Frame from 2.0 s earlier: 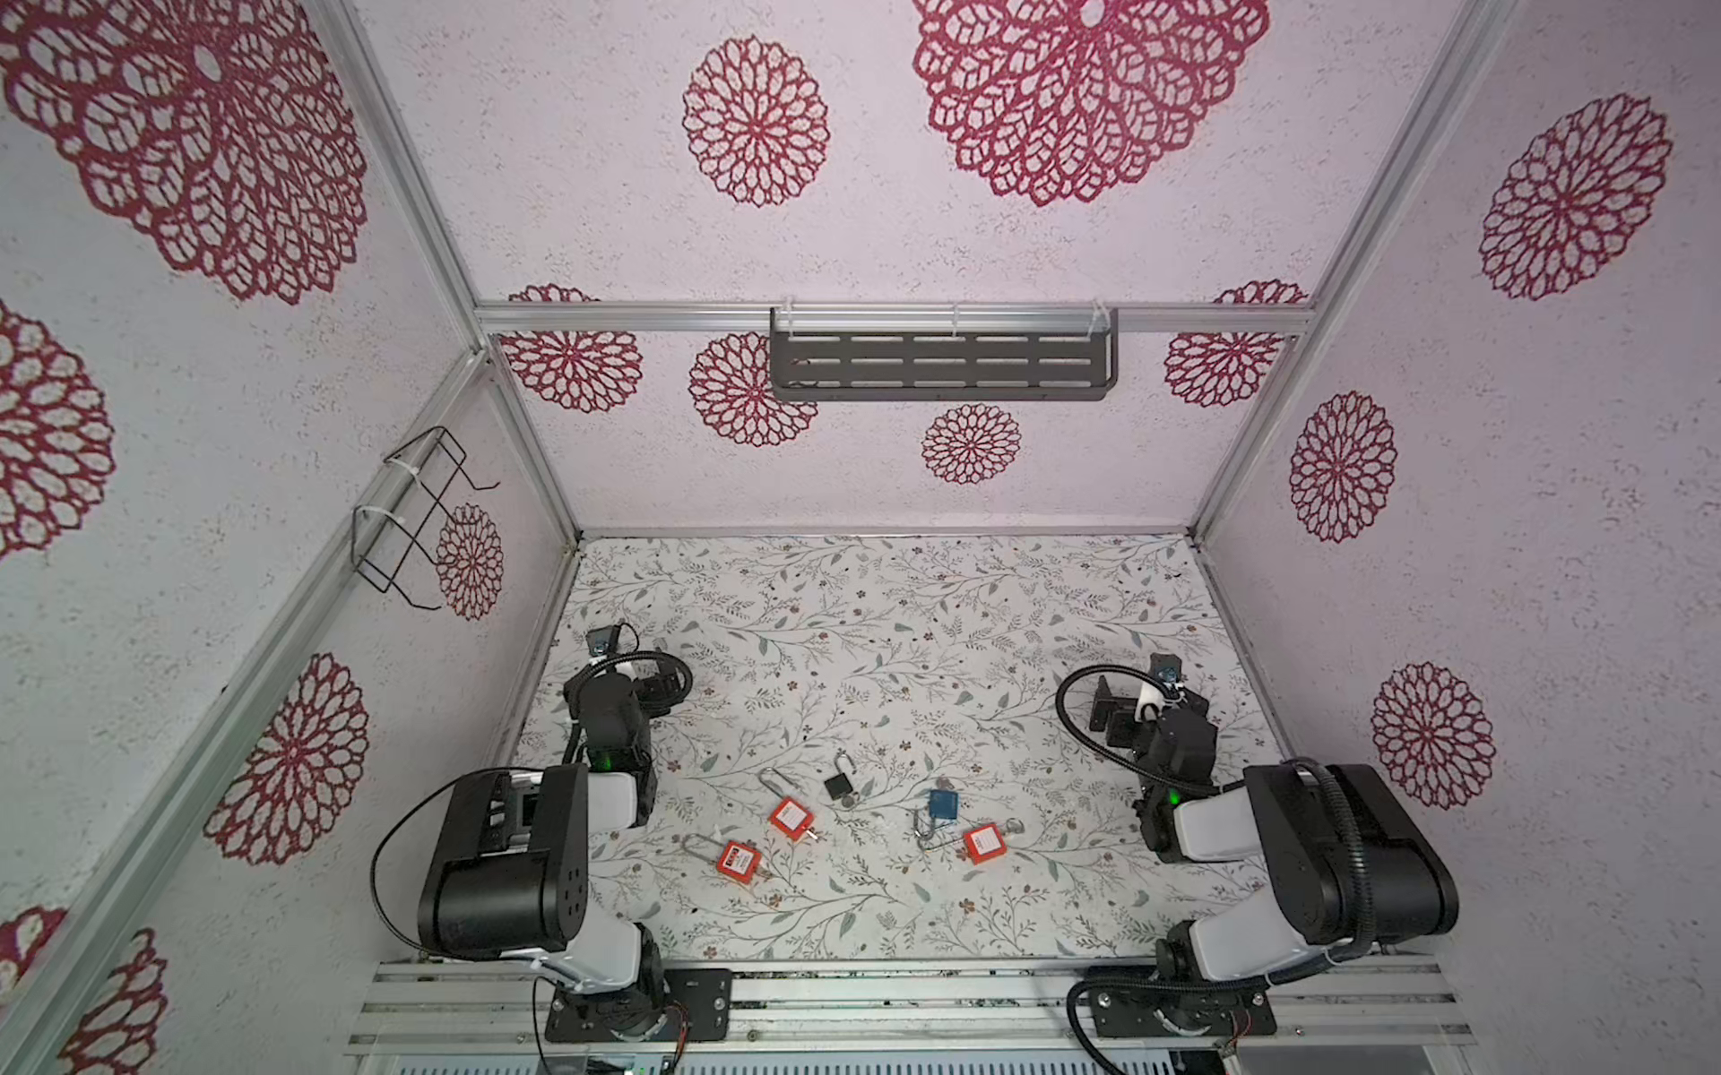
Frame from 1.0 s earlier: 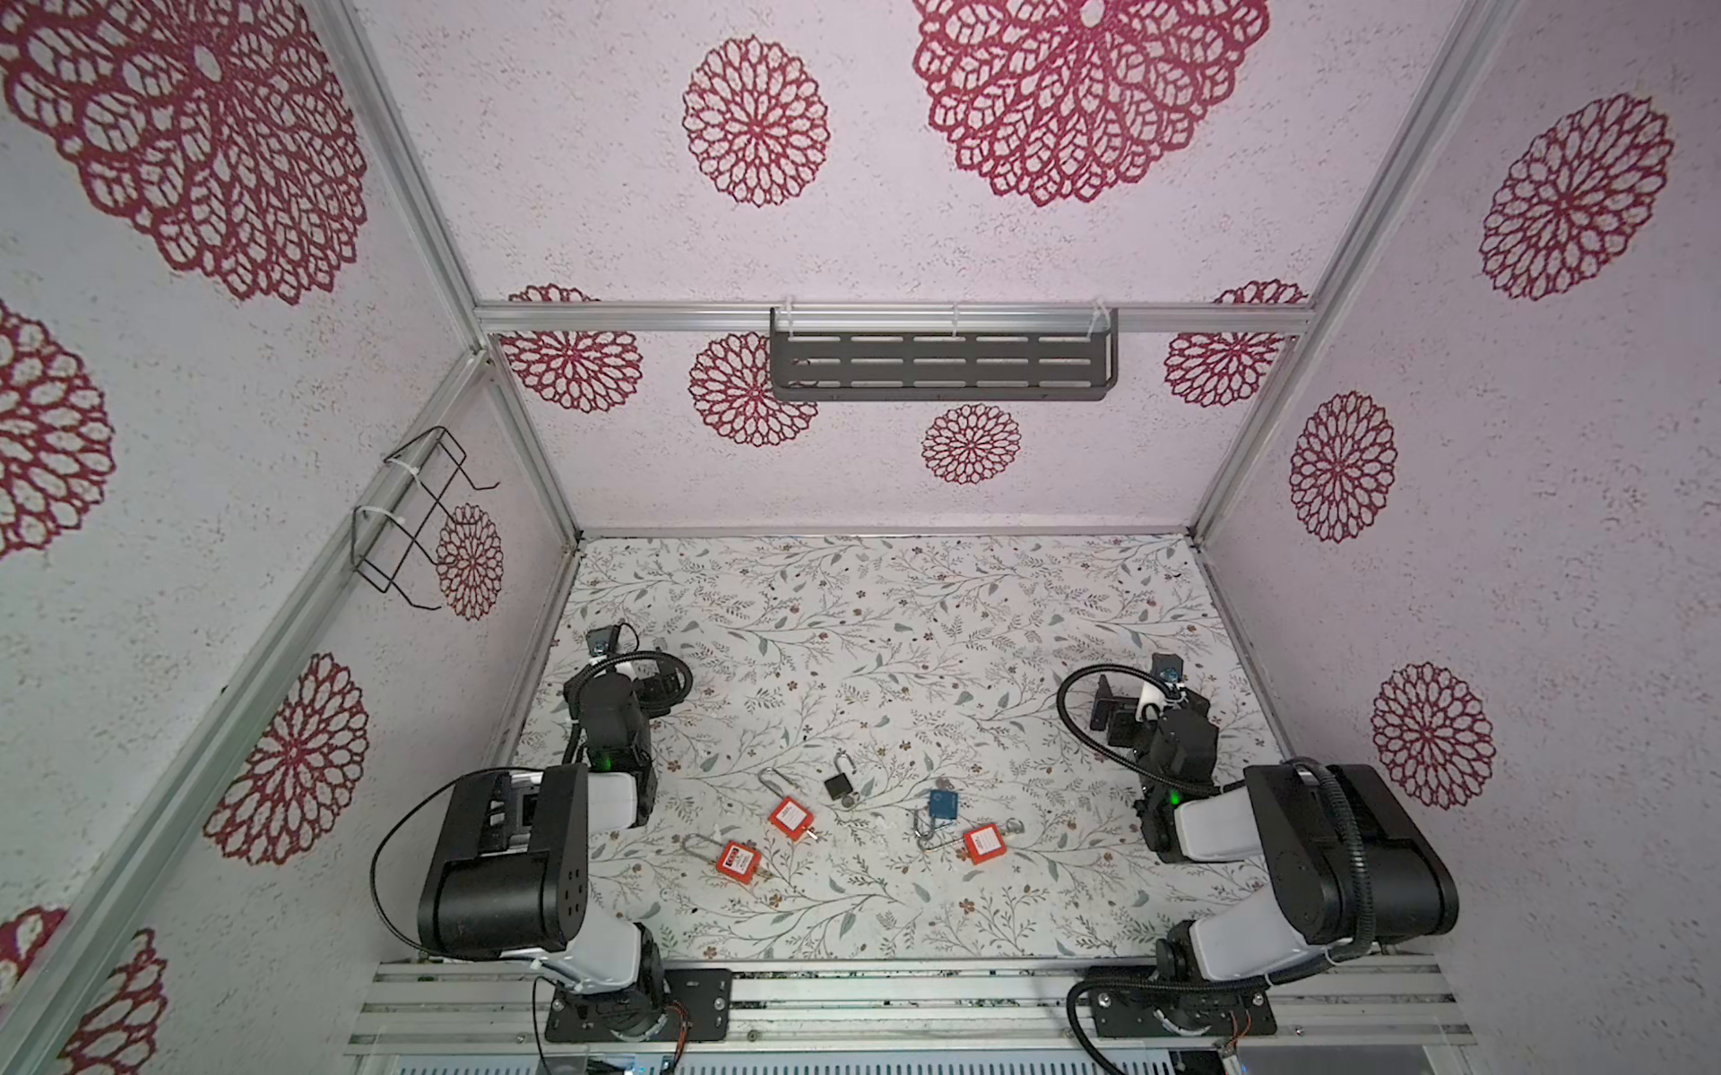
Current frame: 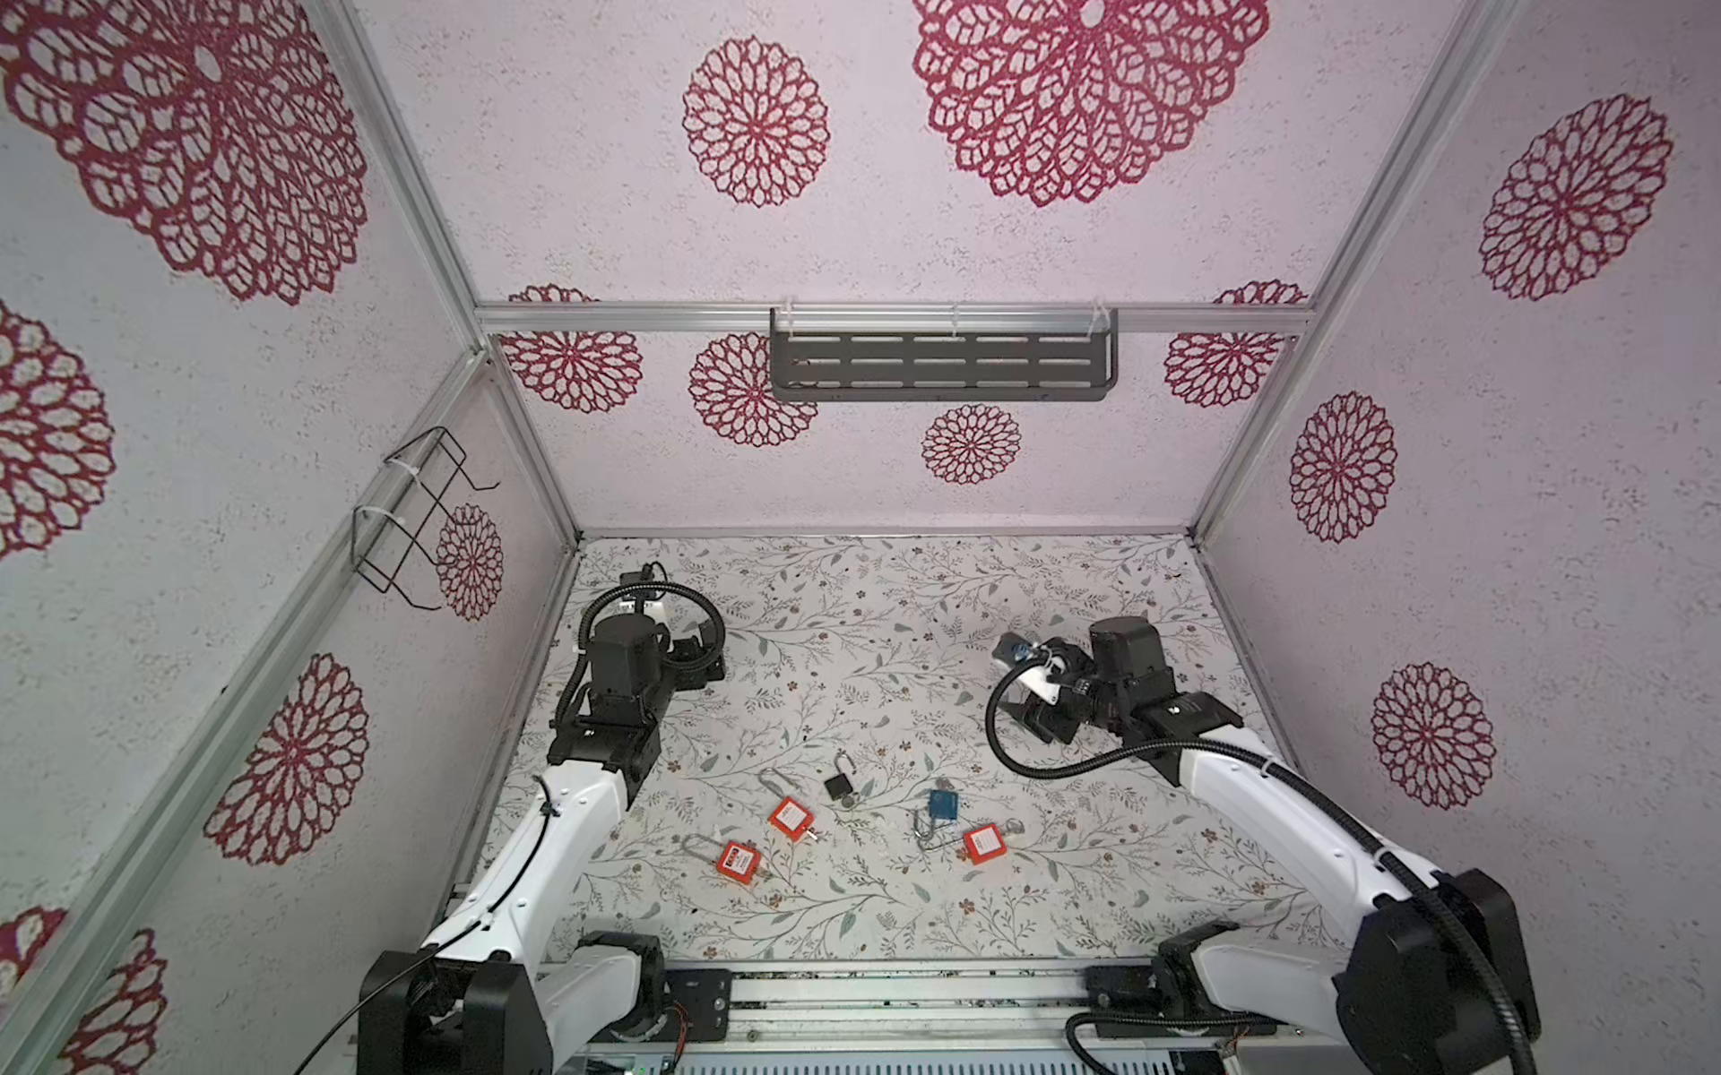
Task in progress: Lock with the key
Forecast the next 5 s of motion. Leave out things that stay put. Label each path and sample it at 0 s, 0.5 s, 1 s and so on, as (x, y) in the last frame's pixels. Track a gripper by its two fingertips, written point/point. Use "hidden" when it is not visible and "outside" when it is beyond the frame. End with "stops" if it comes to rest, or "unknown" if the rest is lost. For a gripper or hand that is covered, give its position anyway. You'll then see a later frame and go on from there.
red padlock with key: (990, 841) (990, 841) (990, 841) (990, 841) (990, 847) (990, 849) (992, 849) (1013, 835) (1017, 773) (967, 716) (947, 708)
robot's left gripper: (639, 632)/(710, 623) (647, 637)/(717, 631) (654, 637)/(724, 635) (657, 639)/(727, 639) (658, 641)/(729, 641) (660, 642)/(730, 642) (662, 643)/(732, 644) (667, 643)/(736, 645) (739, 653)/(787, 665) (826, 676)/(851, 711) (879, 678)/(891, 717)
robot's right gripper: (1001, 704)/(1025, 660) (1008, 813)/(996, 767) (1000, 847)/(981, 804) (998, 861)/(978, 819) (993, 860)/(975, 822) (994, 863)/(975, 824) (994, 861)/(979, 832) (1028, 849)/(1015, 821) (1020, 787)/(1013, 758) (987, 730)/(983, 701) (963, 732)/(958, 702)

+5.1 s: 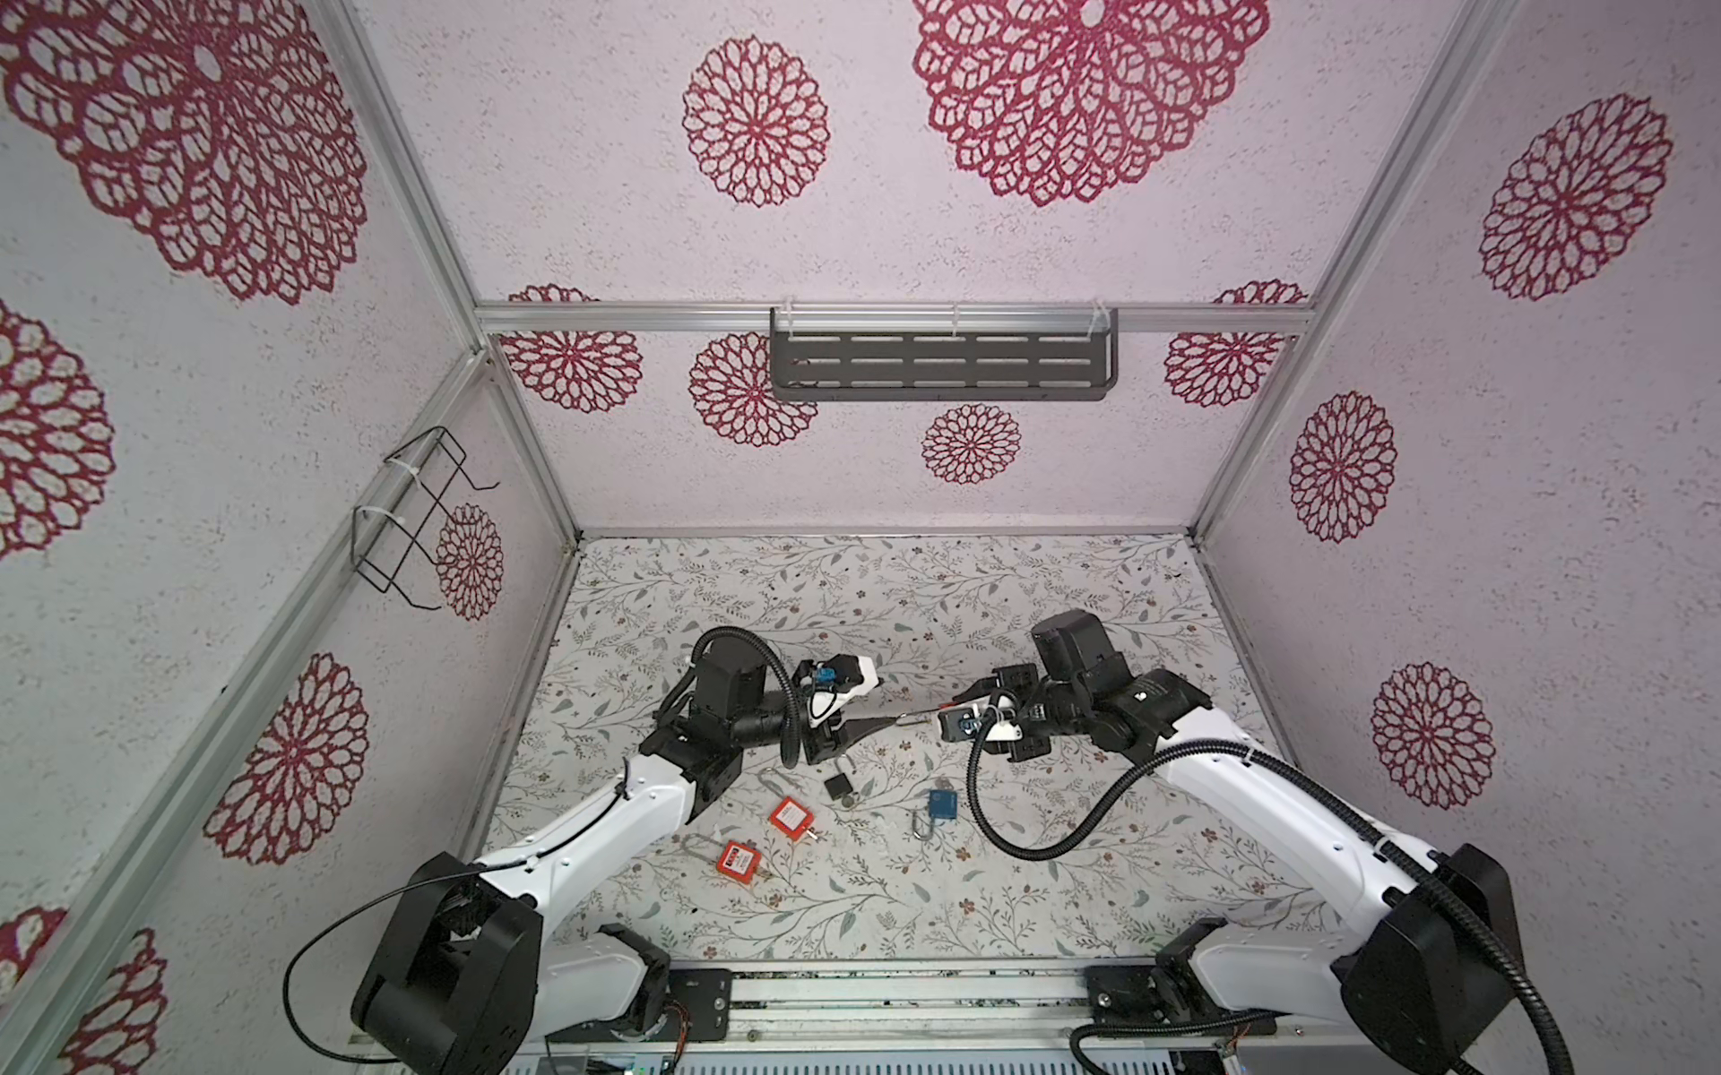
red padlock with key: (944, 709) (939, 709) (938, 709) (938, 711) (941, 712) (954, 697) (966, 682) (968, 692) (968, 699) stops
robot's left gripper: (882, 683)/(893, 721) (896, 701)/(902, 728) (900, 716)/(903, 732) (902, 718)/(903, 723) (904, 717)/(905, 721) (922, 686)/(923, 690) (932, 675)/(933, 679) (929, 691)/(930, 695) (929, 695)/(930, 699) stops
robot's right gripper: (962, 733)/(957, 702) (958, 733)/(952, 703) (957, 730)/(952, 700) (956, 732)/(951, 702) (955, 733)/(949, 657) (984, 709)/(986, 651) (995, 707)/(995, 658) (987, 712)/(984, 679) (984, 717)/(980, 693) stops

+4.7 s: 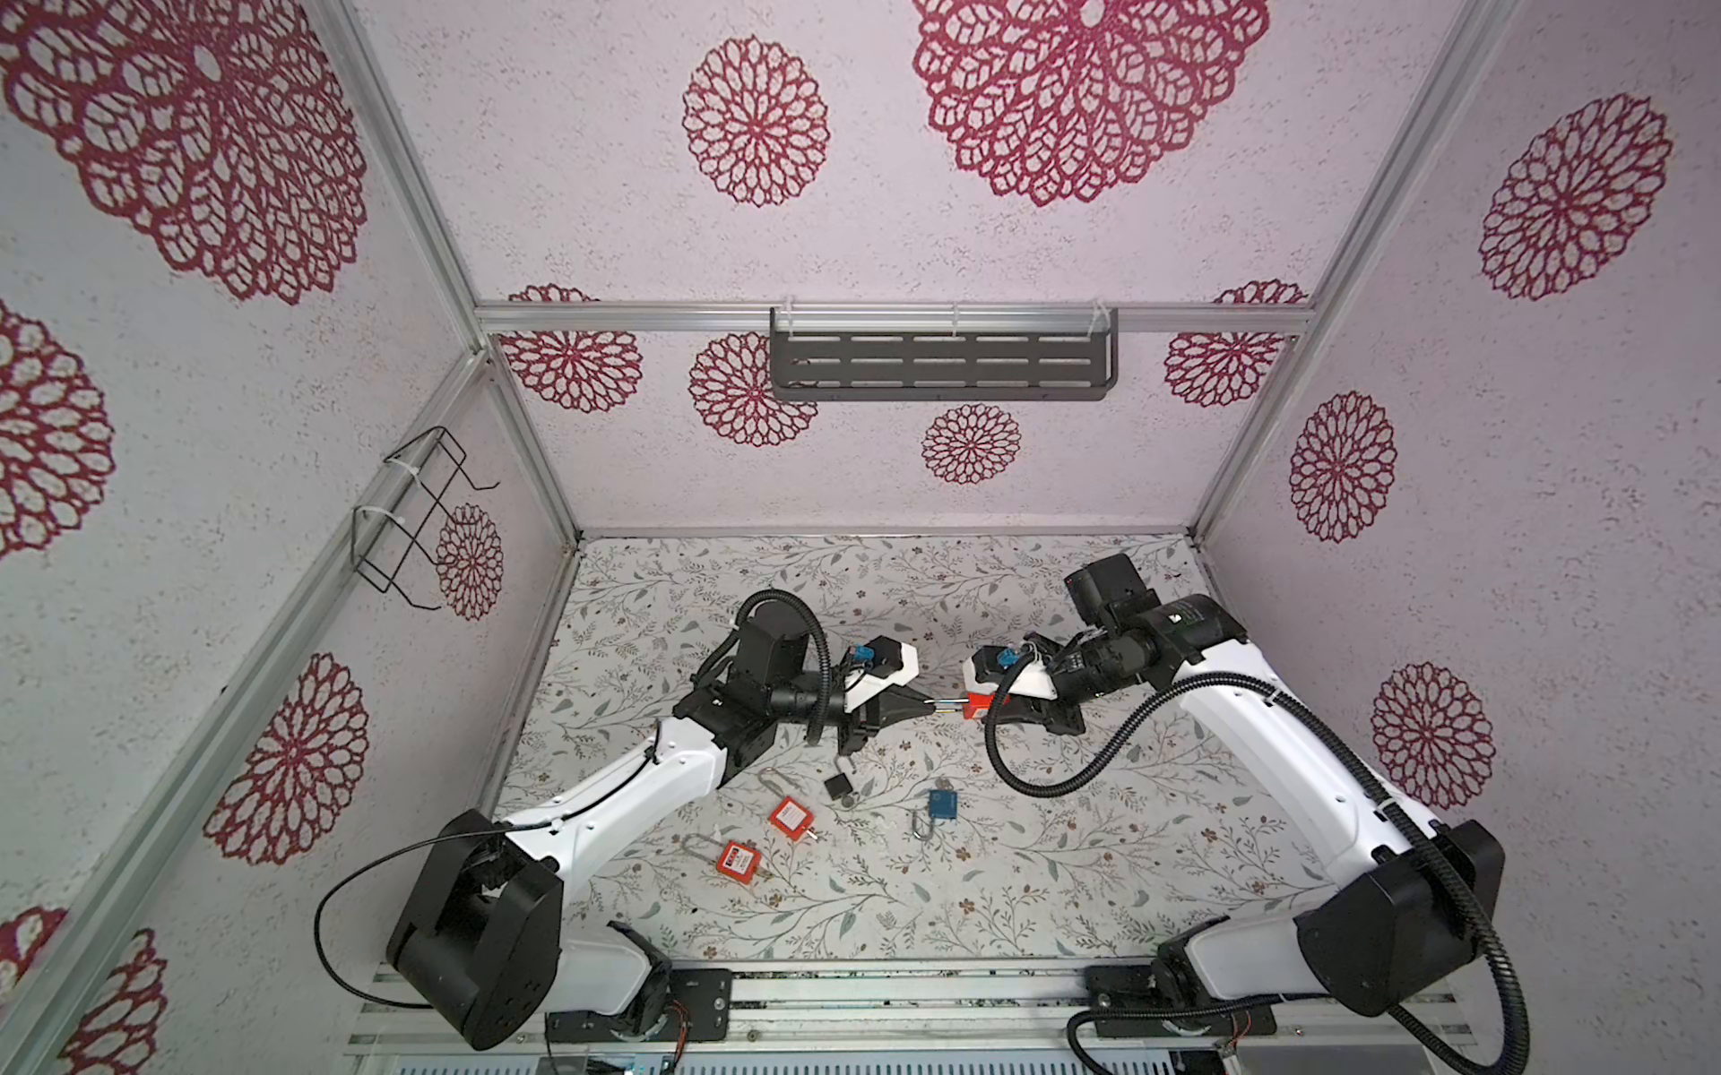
robot's right gripper: (984, 721)/(981, 705) (983, 720)/(980, 704) (976, 726)/(973, 710) (963, 727)/(957, 686) (982, 732)/(981, 668) (993, 712)/(994, 666) (987, 720)/(986, 689) stops

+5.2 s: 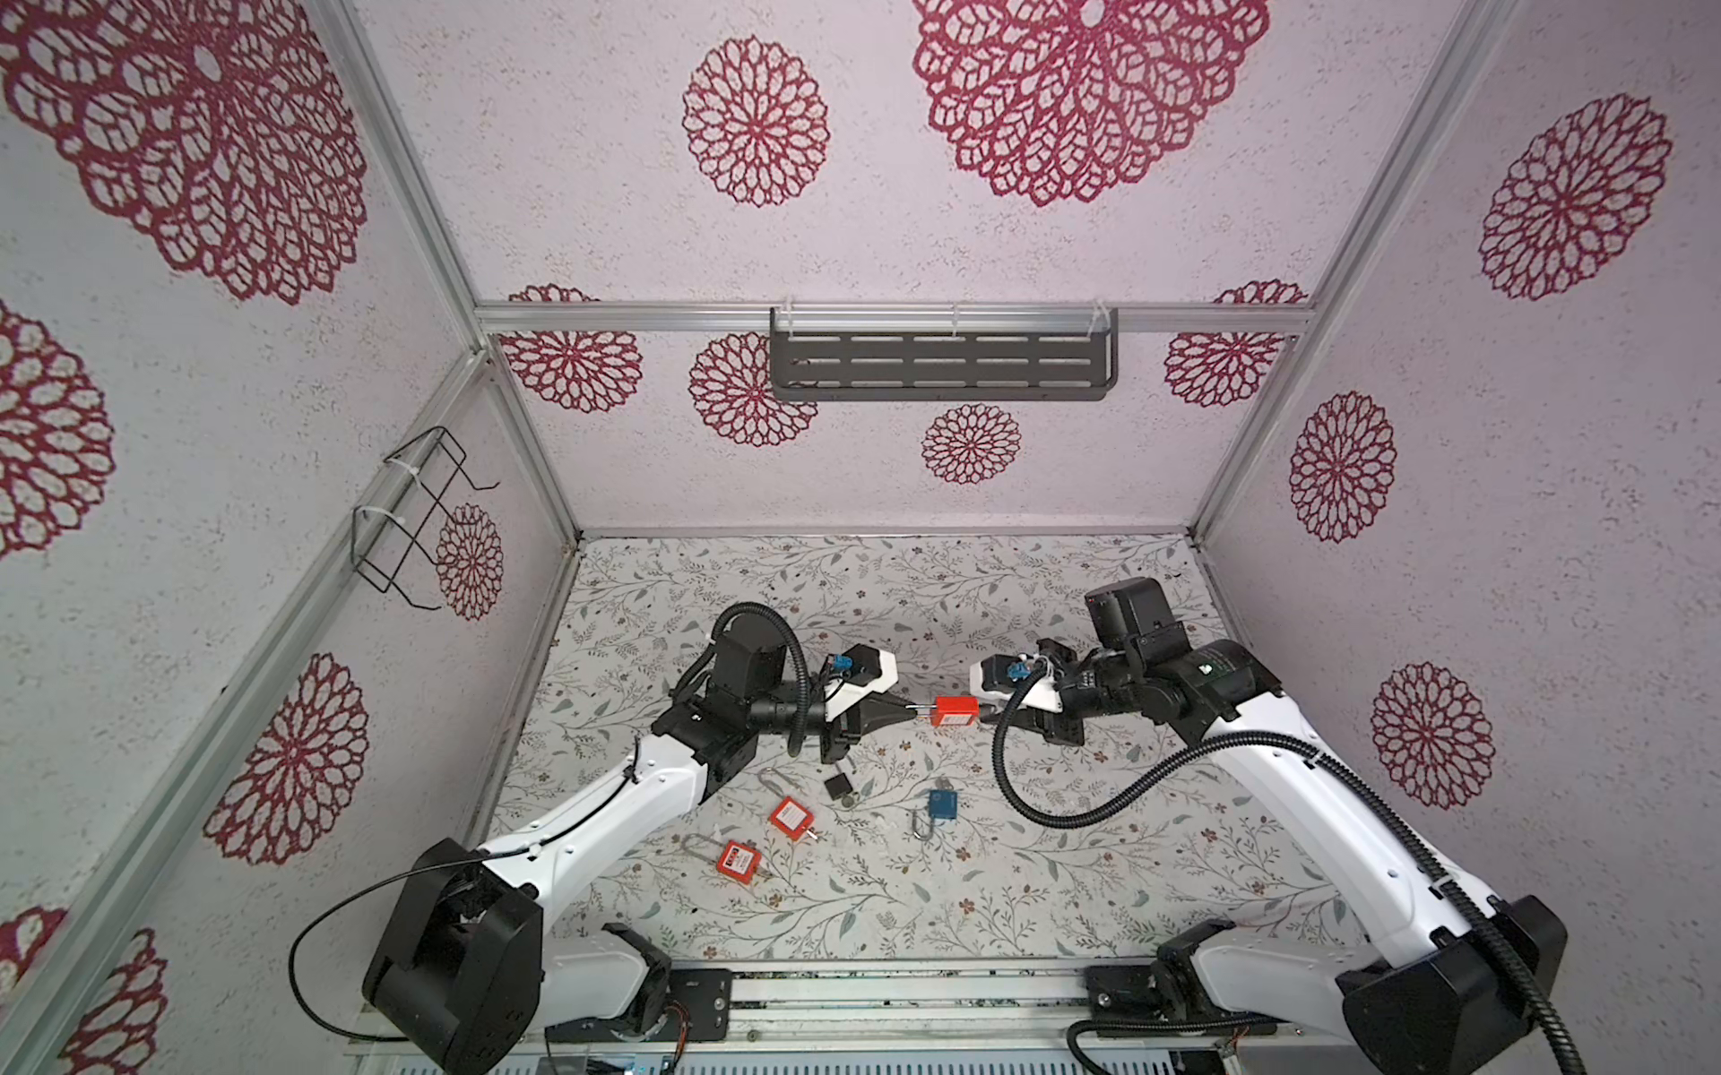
robot's right gripper: (984, 719)/(983, 690) (982, 721)/(980, 702) (984, 725)/(982, 712) (983, 727)/(982, 722) (984, 726)/(984, 725) (982, 725)/(981, 723) (981, 725)/(981, 724) (980, 721)/(980, 719) (980, 724)/(980, 722) (976, 728)/(976, 726) (990, 743)/(984, 705)

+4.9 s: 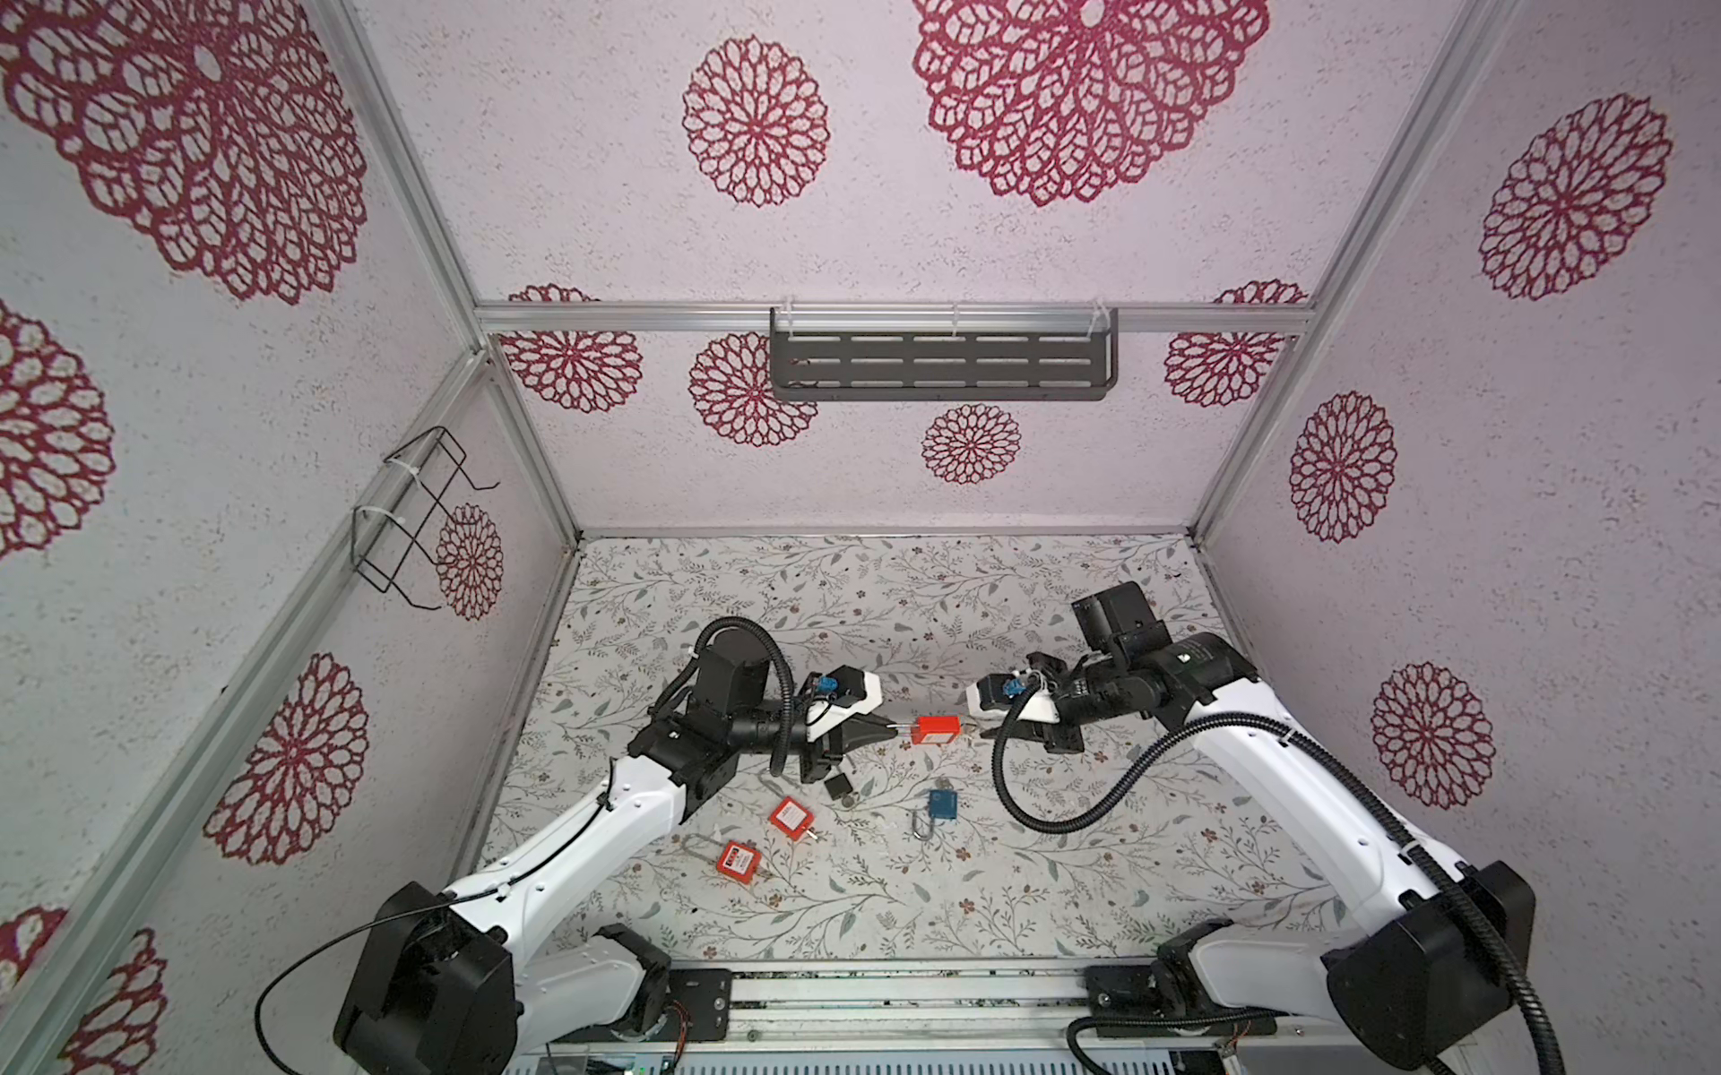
red padlock with key: (941, 726) (941, 728) (947, 734) (947, 734) (947, 734) (945, 734) (941, 735) (936, 739) (928, 736) (919, 721) (913, 705)
robot's left gripper: (893, 727)/(893, 731) (894, 729)/(895, 734) (900, 734)/(901, 738) (901, 733)/(901, 737) (900, 735)/(900, 739) (897, 733)/(898, 738) (891, 736)/(891, 741) (887, 739)/(888, 744) (882, 735)/(882, 739) (887, 710)/(888, 714) (890, 689)/(890, 692)
robot's right gripper: (985, 735)/(981, 712) (987, 754)/(980, 709) (975, 749)/(970, 719) (969, 739)/(967, 729) (968, 741)/(968, 739) (967, 737)/(967, 736) (963, 742)/(963, 740) (980, 744)/(980, 742) (987, 744)/(987, 743) (997, 738)/(998, 737) (1021, 712)/(1022, 711)

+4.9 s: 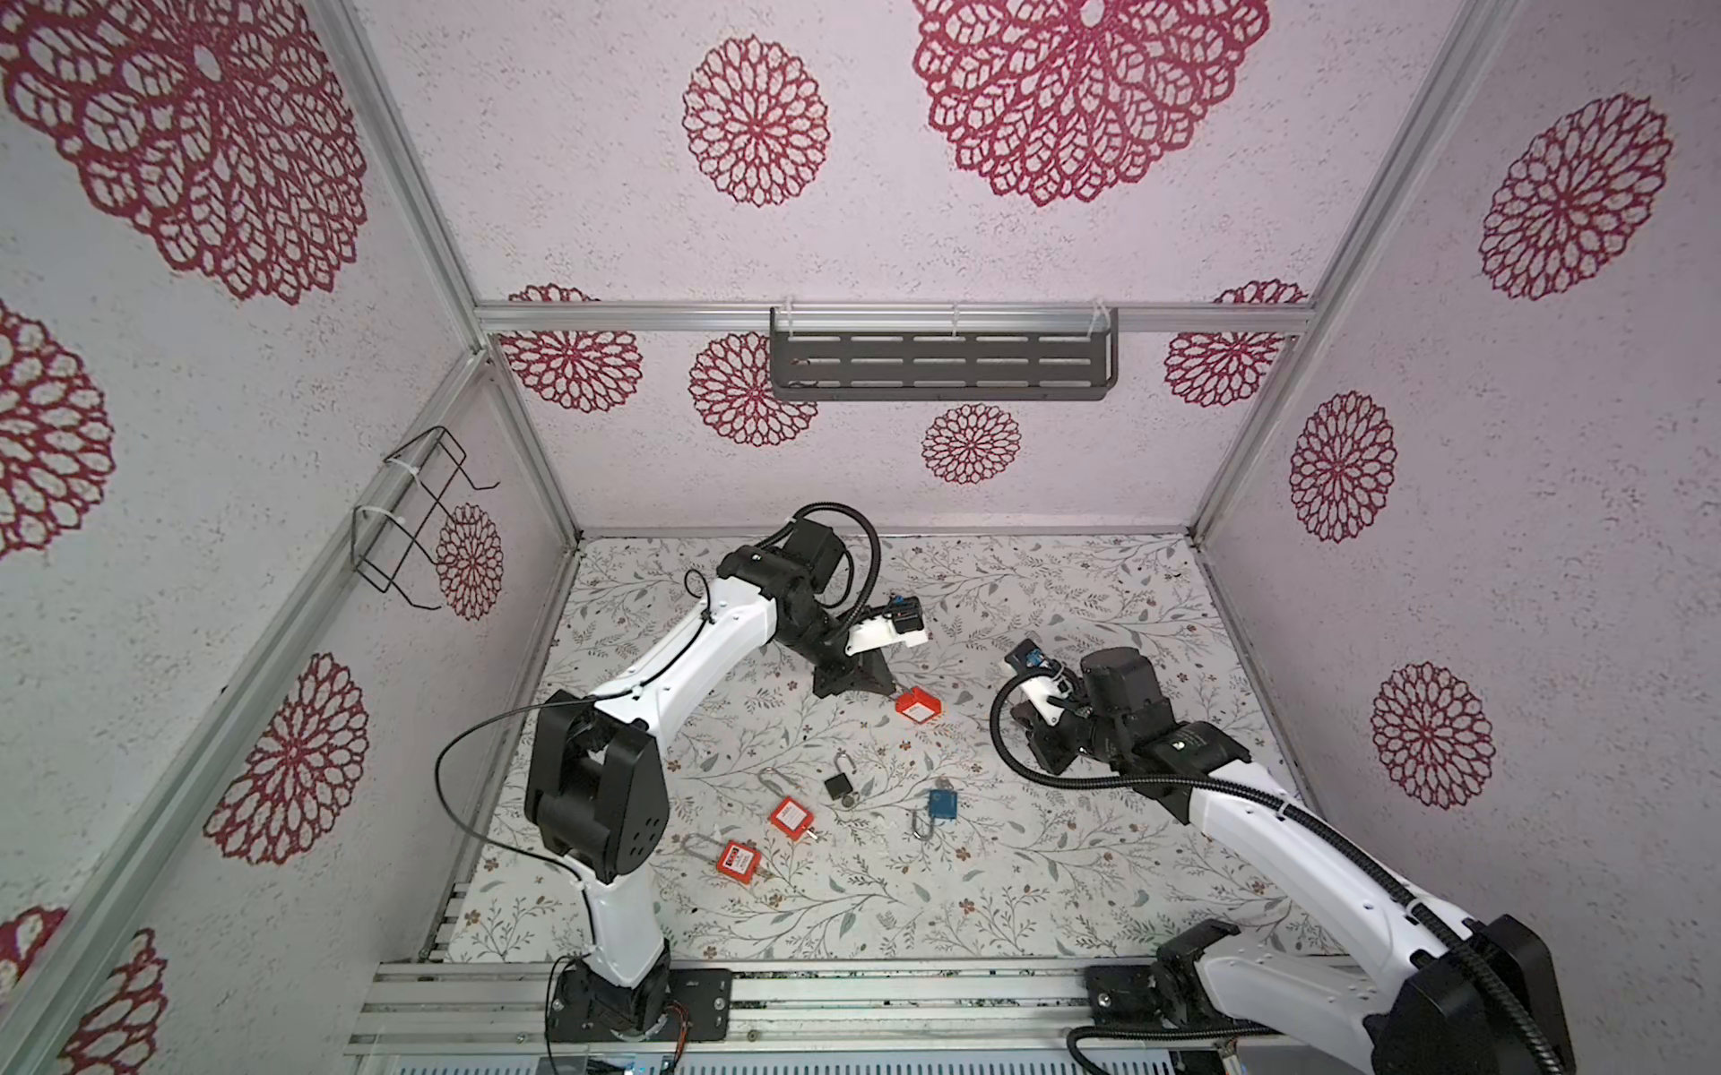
red padlock with key: (914, 701) (908, 722) (910, 736) (914, 742) (922, 734) (933, 731) (945, 724) stops
robot's left gripper: (892, 687)/(892, 691) (893, 706)/(893, 709) (907, 721)/(907, 723) (909, 725)/(909, 727) (918, 712)/(918, 717) (926, 700)/(927, 707) (938, 694)/(939, 703) (942, 676)/(946, 695) (952, 672)/(957, 692) (939, 655)/(948, 679) (882, 612)/(900, 637)

